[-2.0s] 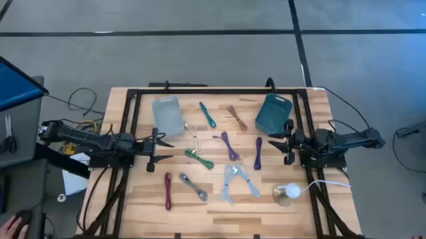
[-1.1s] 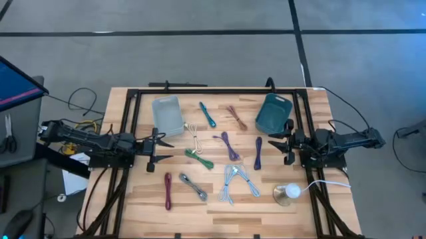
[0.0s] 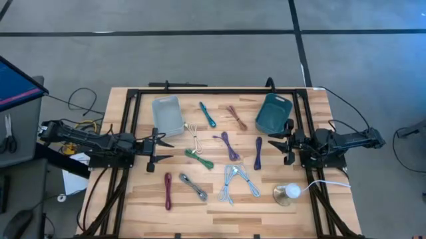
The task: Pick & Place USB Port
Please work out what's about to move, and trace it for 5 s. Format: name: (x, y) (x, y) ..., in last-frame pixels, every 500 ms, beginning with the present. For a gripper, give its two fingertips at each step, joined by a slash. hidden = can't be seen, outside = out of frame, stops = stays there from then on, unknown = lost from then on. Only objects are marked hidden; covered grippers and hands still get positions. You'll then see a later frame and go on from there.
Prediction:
robot's left gripper: (174, 147)/(173, 156) (174, 147)/(173, 156) (174, 147)/(173, 155) (174, 147)/(173, 155) (174, 146)/(173, 155) (174, 146)/(173, 155) (174, 146)/(173, 154) (174, 146)/(173, 154) (174, 148)/(174, 149) (174, 145)/(174, 145) (174, 141)/(174, 141)
robot's right gripper: (268, 140)/(268, 135) (269, 140)/(269, 135) (269, 140)/(269, 134) (269, 140)/(269, 135) (269, 139)/(269, 135) (269, 139)/(269, 135) (269, 139)/(269, 135) (269, 139)/(269, 135) (268, 138)/(268, 138) (268, 138)/(268, 138) (270, 129)/(270, 129)

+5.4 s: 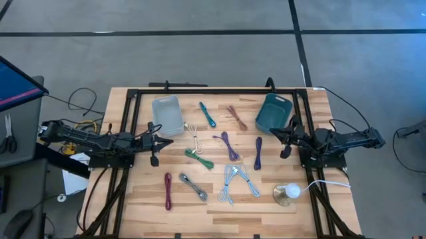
robot's right gripper: (270, 129)/(270, 129) (270, 129)/(270, 129) (273, 126)/(273, 126) (257, 129)/(257, 129) (236, 131)/(236, 131) (233, 121)/(233, 121) (234, 117)/(235, 115) (232, 124)/(236, 118) (232, 128)/(236, 122) (231, 130)/(234, 124) (232, 127)/(232, 127)

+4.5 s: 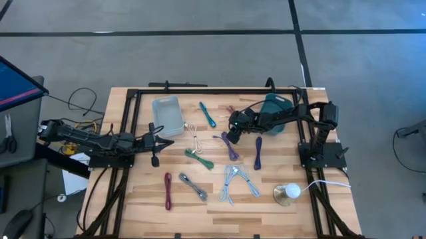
pink coiled USB cable: (237, 118) (237, 118) (237, 118) (237, 118) (237, 118) (237, 118) (234, 118) (233, 107) (250, 102) (265, 107) (270, 110)
robot's right gripper: (231, 130)/(234, 124) (232, 127)/(232, 127) (234, 116)/(235, 115) (233, 120)/(237, 114) (236, 121)/(241, 116) (234, 125)/(237, 121) (232, 122)/(232, 122) (229, 110)/(229, 109) (253, 105)/(253, 105) (269, 113)/(269, 113) (274, 113)/(274, 113)

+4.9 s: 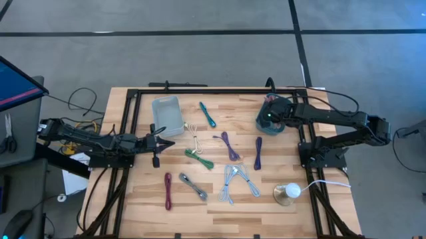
robot's right gripper: (273, 113)/(274, 113) (275, 118)/(276, 118) (273, 119)/(273, 119) (270, 119)/(271, 119) (268, 116)/(271, 115) (249, 114)/(251, 111) (230, 126)/(231, 122) (235, 135)/(236, 132) (240, 145)/(240, 142) (246, 149)/(247, 146) (243, 144)/(245, 141)

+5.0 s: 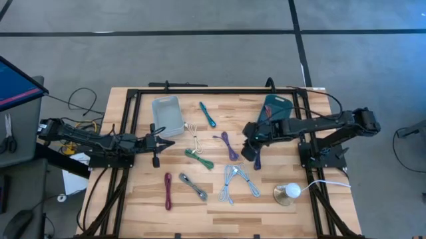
dark purple coiled USB cable: (258, 153) (258, 153) (258, 153) (258, 153) (259, 154) (253, 156) (244, 137) (230, 123) (220, 122) (207, 121) (195, 119)
robot's left gripper: (175, 143)/(175, 143) (175, 143)/(175, 143) (175, 143)/(175, 143) (175, 143)/(175, 143) (175, 143)/(175, 143) (175, 143)/(175, 143) (175, 138)/(175, 139) (173, 123)/(174, 126) (174, 110)/(174, 111) (179, 111)/(180, 114) (181, 114)/(182, 120)
robot's right gripper: (243, 144)/(245, 141) (266, 144)/(268, 143) (257, 151)/(264, 148) (255, 155)/(261, 152) (255, 160)/(260, 158) (253, 159)/(253, 158) (244, 139)/(244, 139) (229, 126)/(229, 126) (218, 122)/(218, 122) (194, 121)/(194, 121) (182, 117)/(182, 117)

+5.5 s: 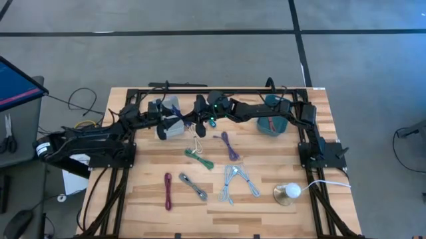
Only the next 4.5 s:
dark purple coiled USB cable: (182, 118) (182, 118) (182, 118) (179, 114) (175, 112) (172, 113) (169, 116) (168, 116) (170, 114) (173, 115)
robot's left gripper: (181, 112)/(182, 118) (181, 113)/(181, 115) (181, 114)/(181, 114) (179, 108)/(179, 109) (170, 102)/(170, 102) (168, 105)/(168, 105) (168, 112)/(168, 113) (167, 109)/(169, 111) (166, 108)/(170, 111) (167, 99)/(171, 105)
robot's right gripper: (182, 119)/(182, 119) (182, 121)/(182, 120) (182, 122)/(182, 119) (191, 116)/(191, 114) (207, 108)/(208, 105) (227, 104)/(228, 102) (239, 103)/(240, 101) (240, 104)/(241, 102) (241, 105)/(241, 103) (246, 105)/(247, 103)

